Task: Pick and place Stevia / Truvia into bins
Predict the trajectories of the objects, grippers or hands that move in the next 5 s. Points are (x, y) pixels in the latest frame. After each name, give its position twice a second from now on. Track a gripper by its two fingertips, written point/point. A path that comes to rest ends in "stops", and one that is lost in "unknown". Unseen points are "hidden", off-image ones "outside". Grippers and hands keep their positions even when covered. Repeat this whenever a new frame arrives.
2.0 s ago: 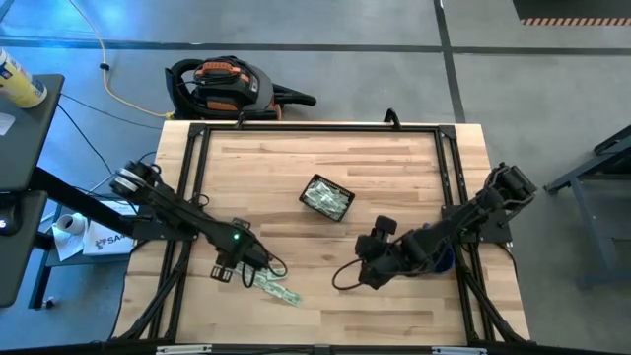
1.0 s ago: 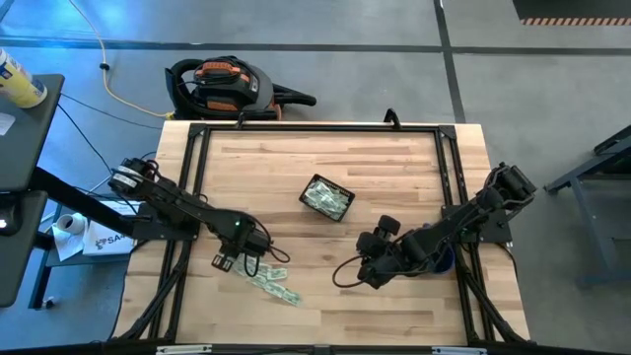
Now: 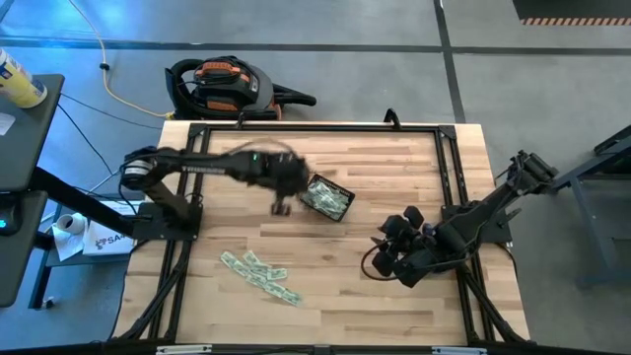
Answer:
green sweetener packet: (230, 260) (230, 260) (230, 260) (230, 260) (230, 260) hidden hidden hidden hidden hidden (320, 187)
robot's left gripper: (294, 187)/(294, 188) (308, 195)/(308, 197) (306, 189)/(305, 197) (265, 220)/(261, 229) (227, 248)/(223, 260) (232, 250)/(229, 262) (237, 247)/(236, 247) (292, 189)/(292, 189) (317, 181)/(317, 182) (317, 176)/(317, 178) (312, 172)/(311, 185)

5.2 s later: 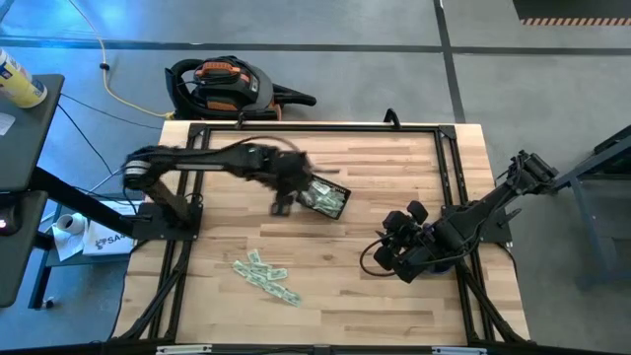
green sweetener packet: (254, 258) (254, 258) hidden hidden hidden hidden hidden hidden (322, 196) stops
green sweetener packet: (261, 269) (261, 269) (261, 269) (261, 269) (261, 269) (261, 269) (261, 269) (261, 269) (261, 269) (261, 269) (263, 257)
robot's left gripper: (298, 181)/(296, 195) (240, 232)/(241, 243) (258, 248)/(255, 259) (256, 250)/(252, 261) (256, 249)/(256, 249) (305, 196)/(305, 196) (320, 190)/(321, 196) (271, 208)/(268, 219) (239, 247)/(234, 261) (244, 256)/(241, 268) (247, 246)/(247, 246)

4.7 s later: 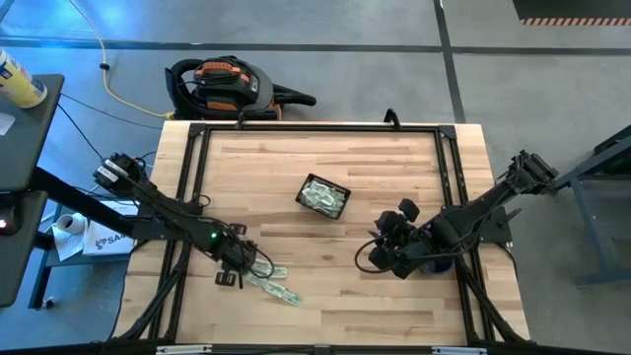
green sweetener packet: (261, 269) (264, 246) (266, 248) (266, 248) (266, 248) (266, 248) (266, 248) (268, 249) hidden hidden hidden
robot's left gripper: (241, 256)/(239, 264) (270, 228)/(270, 230) (329, 180)/(329, 181) (336, 189)/(336, 191) (327, 183)/(327, 192) (265, 215)/(270, 221) (258, 239)/(265, 242) (261, 243)/(272, 248) (281, 228)/(282, 228) (308, 198)/(308, 198) (321, 188)/(320, 189)
robot's right gripper: (369, 230)/(374, 222) (369, 227)/(374, 219) (369, 224)/(375, 216) (369, 224)/(375, 216) (369, 224)/(375, 217) (369, 223)/(375, 215) (368, 216)/(374, 208) stops

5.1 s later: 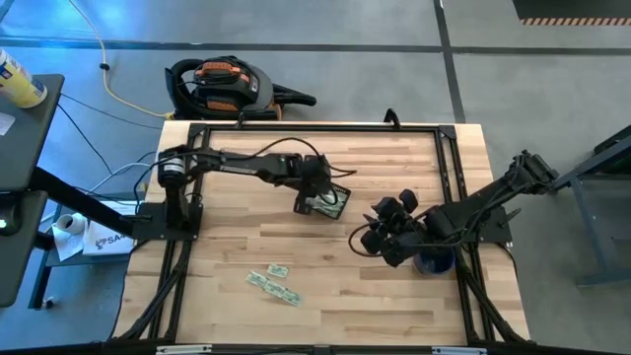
green sweetener packet: (278, 270) (278, 270) (278, 270) hidden hidden hidden (321, 195) stops
robot's left gripper: (320, 187)/(319, 189) (314, 182)/(313, 193) (274, 237)/(269, 246) (279, 259)/(274, 272) (280, 259)/(279, 262) (305, 218)/(305, 219) (316, 189)/(315, 190) (297, 195)/(294, 208) (257, 253)/(253, 262) (258, 271)/(255, 281) (268, 260)/(268, 260)

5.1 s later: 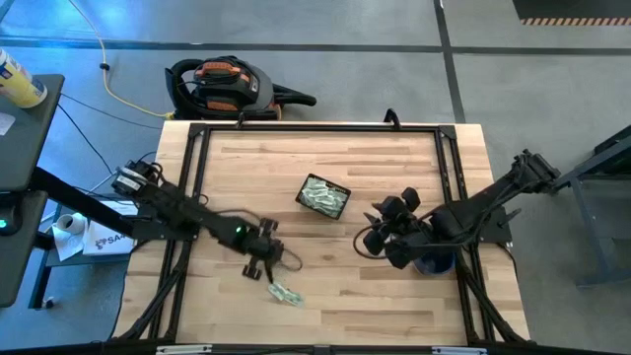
green sweetener packet: (277, 291) (277, 291) (277, 291) (277, 291) (277, 291) (277, 291) (277, 291) hidden hidden hidden (334, 186)
green sweetener packet: (293, 297) (293, 297) (293, 297) (293, 297) (293, 297) (293, 297) (293, 297) (292, 293) (287, 283) stops
robot's left gripper: (272, 252)/(272, 253) (311, 192)/(311, 193) (329, 186)/(328, 187) (333, 189)/(332, 193) (301, 204)/(299, 216) (273, 260)/(270, 268) (282, 281)/(276, 295) (280, 276)/(280, 277) (311, 209)/(311, 209) (320, 191)/(318, 197) (295, 213)/(294, 219)

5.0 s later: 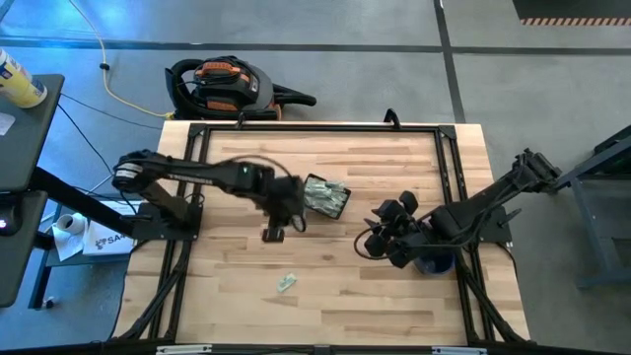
robot's left gripper: (292, 218)/(291, 224) (292, 217)/(294, 229) (295, 211)/(295, 225) (294, 211)/(294, 218) (283, 215)/(283, 216) (313, 200)/(313, 201) (315, 189)/(314, 197) (288, 196)/(289, 207) (283, 251)/(287, 267) (287, 272)/(292, 285) (297, 259)/(297, 260)

